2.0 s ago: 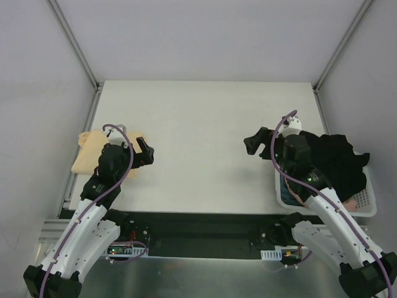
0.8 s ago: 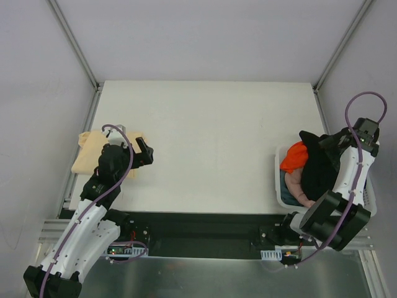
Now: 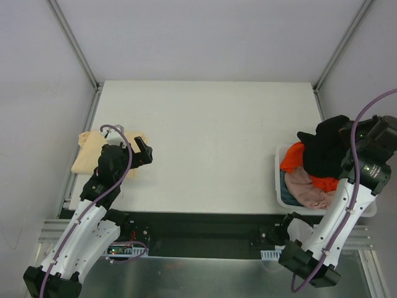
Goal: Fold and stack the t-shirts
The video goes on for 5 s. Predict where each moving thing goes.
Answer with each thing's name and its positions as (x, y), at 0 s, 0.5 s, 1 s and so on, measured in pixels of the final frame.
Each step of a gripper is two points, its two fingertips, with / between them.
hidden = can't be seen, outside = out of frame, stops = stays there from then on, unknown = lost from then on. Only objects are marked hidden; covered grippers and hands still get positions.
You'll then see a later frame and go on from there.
black t-shirt: (329, 148) (290, 102) (196, 122) (197, 135) (199, 147) (200, 153) (199, 155) (198, 156) (198, 158) (196, 155) (195, 138)
robot's left gripper: (129, 152)/(150, 147) (129, 151)/(150, 147) (124, 152)/(146, 146) (125, 155)/(146, 148) (136, 157)/(152, 145) (155, 147)/(159, 143) (156, 151)/(156, 150) (155, 155)/(156, 154) (155, 158)/(155, 157) (143, 148)/(143, 148) (101, 122)/(102, 121)
robot's right gripper: (346, 124)/(346, 124) (299, 71)/(299, 71) (211, 101)/(211, 101) (232, 133)/(252, 129) (184, 125)/(201, 118) (167, 130)/(182, 124) (165, 139)/(178, 133) (172, 142)/(173, 142) (178, 129)/(178, 129) (219, 110)/(219, 110) (299, 85)/(299, 85)

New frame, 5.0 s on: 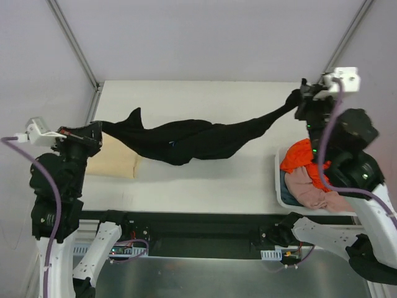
black t-shirt: (195, 137) (208, 177) (200, 149) (197, 72) (205, 148) (206, 151) (206, 151) (209, 152) (214, 152) (213, 151) (213, 149)
robot's left gripper: (98, 120)/(98, 120) (51, 129)/(52, 128) (102, 51)/(103, 51) (82, 38)/(83, 38) (104, 149)/(117, 139) (126, 150)/(145, 138) (153, 172)/(173, 164) (163, 166)/(182, 160) (197, 121)/(214, 116) (177, 121)/(196, 118) (174, 176)/(194, 174)
robot's right gripper: (305, 85)/(305, 85) (374, 91)/(374, 91) (297, 38)/(297, 38) (314, 36)/(314, 36) (274, 154)/(287, 153) (249, 153)/(271, 150) (217, 159)/(236, 154) (215, 171)/(232, 169) (191, 190)/(206, 186) (199, 175)/(216, 169) (224, 169)/(243, 169)

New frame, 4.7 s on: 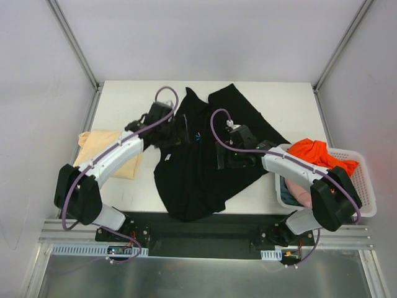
black t-shirt: (213, 151) (213, 147) (213, 140) (214, 132) (215, 132) (215, 133) (215, 134) (214, 135) (214, 135) (213, 136) (212, 140)
robot's left gripper: (171, 145)/(191, 141) (176, 175)/(195, 172) (169, 146)/(187, 139) (155, 150)/(175, 143) (140, 166)/(160, 156) (138, 165)/(158, 156) (136, 165)/(156, 155) (137, 166)/(157, 156) (153, 158)/(172, 149) (162, 158)/(180, 150) (161, 158)/(179, 150)
robot's right gripper: (216, 166)/(234, 164) (228, 168)/(247, 169) (231, 150)/(250, 152) (192, 152)/(206, 150) (176, 166)/(184, 164) (178, 169)/(178, 169) (186, 197)/(188, 196) (182, 185)/(196, 171) (174, 171)/(188, 164) (179, 185)/(191, 178) (197, 222)/(207, 209)

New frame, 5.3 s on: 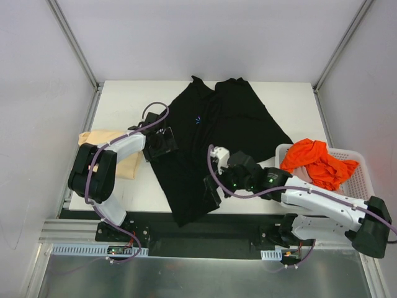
black t-shirt: (212, 142) (211, 142) (209, 141) (207, 146) (206, 151) (206, 151) (205, 149) (202, 139) stops
robot's left gripper: (158, 159)/(176, 151) (156, 160)/(175, 152) (154, 145)/(173, 138) (153, 145)/(171, 138) (157, 131)/(177, 125) (183, 133)/(202, 134) (173, 124)/(190, 119) (158, 116)/(174, 108) (158, 118)/(177, 111) (160, 185)/(181, 182) (167, 207)/(182, 202)
robot's right gripper: (204, 197)/(218, 184) (228, 144)/(248, 145) (225, 152)/(243, 154) (209, 182)/(228, 182) (224, 156)/(244, 158) (233, 149)/(252, 154) (227, 143)/(244, 149) (230, 124)/(245, 132) (239, 132)/(257, 137) (237, 163)/(257, 166) (239, 166)/(258, 168)

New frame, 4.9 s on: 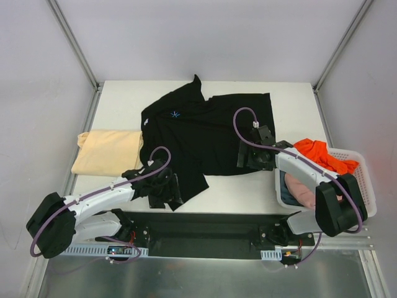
black t-shirt: (202, 138) (202, 138) (205, 133) (206, 136) (206, 140) (206, 140) (206, 140) (205, 139) (204, 133) (205, 117) (169, 163)
robot's left gripper: (166, 206)/(182, 201) (177, 204)/(180, 203) (170, 171)/(170, 170) (120, 143)/(121, 142) (124, 149)/(124, 149) (127, 151)/(128, 151) (128, 152)/(128, 152) (128, 152)/(128, 152) (130, 142)/(130, 141) (99, 83)/(100, 83) outside
robot's right gripper: (239, 165)/(258, 168) (240, 168)/(260, 171) (241, 165)/(261, 168) (242, 165)/(261, 168) (240, 184)/(260, 186) (238, 201)/(258, 201) (241, 201)/(257, 202) (252, 200)/(253, 200) (249, 165)/(249, 165) (301, 110)/(301, 110) (379, 119)/(379, 119)

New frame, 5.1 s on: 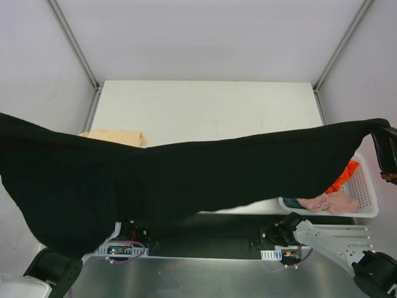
black t-shirt: (158, 177) (195, 159) (193, 166) (193, 166) (193, 168) (194, 175) stops
robot's left gripper: outside (123, 27)/(124, 27) (163, 86)/(164, 86) (163, 93)/(164, 93) (153, 111)/(153, 111) (153, 142)/(153, 142) (153, 166)/(154, 166) (147, 175)/(166, 167) (148, 157)/(169, 150) (155, 153)/(173, 145) (155, 154)/(173, 145)
robot's right gripper: (373, 119)/(373, 119) (299, 86)/(299, 86) (263, 109)/(263, 109) (261, 110)/(261, 110) (264, 114)/(264, 114) (268, 119)/(268, 119) (270, 121)/(270, 121) (267, 124)/(275, 125) (255, 124)/(275, 126) (227, 163)/(247, 162) (239, 185)/(256, 183)

